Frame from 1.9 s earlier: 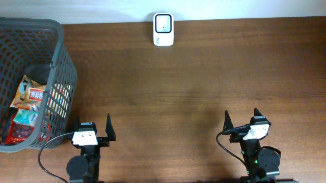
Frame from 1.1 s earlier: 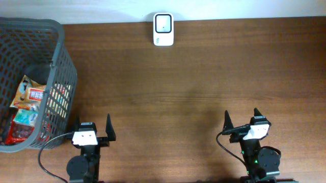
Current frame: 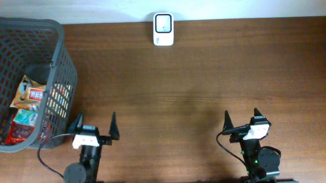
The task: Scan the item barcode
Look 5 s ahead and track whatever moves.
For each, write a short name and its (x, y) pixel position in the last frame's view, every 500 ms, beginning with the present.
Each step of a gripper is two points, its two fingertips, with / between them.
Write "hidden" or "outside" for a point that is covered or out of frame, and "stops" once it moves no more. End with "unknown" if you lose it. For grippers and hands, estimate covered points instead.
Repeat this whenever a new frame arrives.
yellow snack bag: (40, 96) (40, 96) (40, 96) (40, 96) (40, 96) (40, 97) (37, 85) (60, 45) (139, 59) (180, 84) (182, 83)
robot's left gripper: (83, 111)/(111, 113) (81, 89)/(118, 108) (44, 15)/(83, 20) outside/(3, 60) (25, 103)/(48, 89) (40, 101)/(59, 88) (51, 97)/(51, 97) (7, 31)/(7, 31) (164, 57)/(164, 57) (177, 73)/(196, 77) outside/(21, 22)

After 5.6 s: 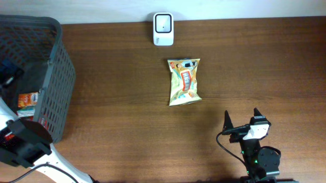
teal tissue pack: (27, 113) (27, 113) (28, 112) (22, 83) (70, 87) (117, 91) (165, 95) (163, 96) (161, 96) stops
robot's left gripper: (2, 104)/(23, 82) (18, 114)/(33, 97) (36, 118)/(45, 107) (25, 88)/(25, 88) (46, 35)/(46, 35) (137, 50)/(137, 50) (163, 87)/(164, 87) (132, 52)/(160, 52) (43, 42)/(74, 28) (2, 70)/(30, 51) (22, 94)/(37, 76)

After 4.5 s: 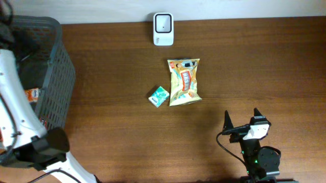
orange tissue pack: (29, 96) (29, 96) (29, 96) hidden (61, 28) (155, 46) (161, 65) (167, 85) stops
robot's left gripper: (2, 70)/(30, 51) (22, 94)/(37, 76) (25, 101)/(36, 84) (28, 87)/(29, 85) (74, 28)/(76, 27) (172, 74)/(175, 74) (160, 66)/(185, 70) (40, 54)/(70, 37) (17, 60)/(44, 38) outside/(17, 70) (12, 125)/(28, 104)

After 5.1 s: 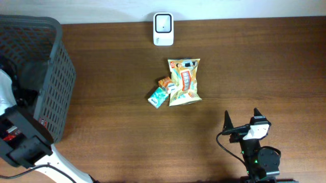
red candy bag: (24, 128) (25, 125) (27, 119) (27, 95) (44, 45) (162, 47) (168, 62) (164, 73) (159, 78) (152, 75) hidden
robot's left gripper: (19, 127)/(33, 108) (34, 131)/(41, 122) (44, 114)/(44, 114) (32, 96)/(32, 96) (56, 41)/(56, 41) (159, 56)/(159, 56) (176, 80)/(176, 80) (171, 89)/(172, 89) (161, 84)/(161, 84) (150, 70)/(171, 76) (158, 85)/(183, 90)

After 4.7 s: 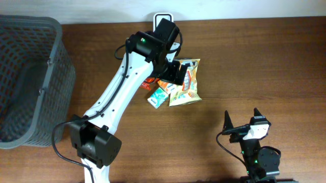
robot's left gripper: (157, 76)/(182, 81) (164, 87)/(189, 94) (165, 88)/(190, 94) (153, 74)/(180, 76) (143, 73)/(169, 74) (142, 76)/(168, 76) (142, 76)/(168, 77) (142, 76)/(168, 77) (140, 76)/(166, 76) (117, 73)/(142, 66) (117, 73)/(142, 66)
robot's right gripper: (227, 112)/(254, 109) (227, 112)/(254, 109) (227, 112)/(254, 109) (227, 112)/(254, 109) (227, 112)/(254, 109) (227, 112)/(254, 109) (222, 112)/(248, 105) (218, 116)/(245, 101) (205, 106)/(223, 91) (199, 79)/(217, 78) (206, 75)/(228, 78)

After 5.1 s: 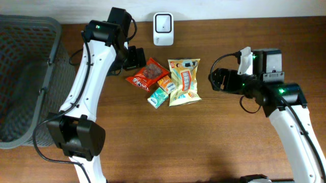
yellow snack bag: (184, 82) (184, 82) (184, 82) (184, 82) (184, 82) (184, 82) (181, 83) (225, 82) (217, 85) (210, 86) (209, 86)
robot's right gripper: (210, 77)/(232, 80) (215, 74)/(239, 78) (215, 73)/(239, 76) (215, 71)/(238, 75) (213, 69)/(237, 73) (197, 64)/(214, 68) (182, 78)/(197, 80) (227, 78)/(227, 78) (226, 83)/(231, 83) (183, 85)/(207, 81) (177, 79)/(201, 78)

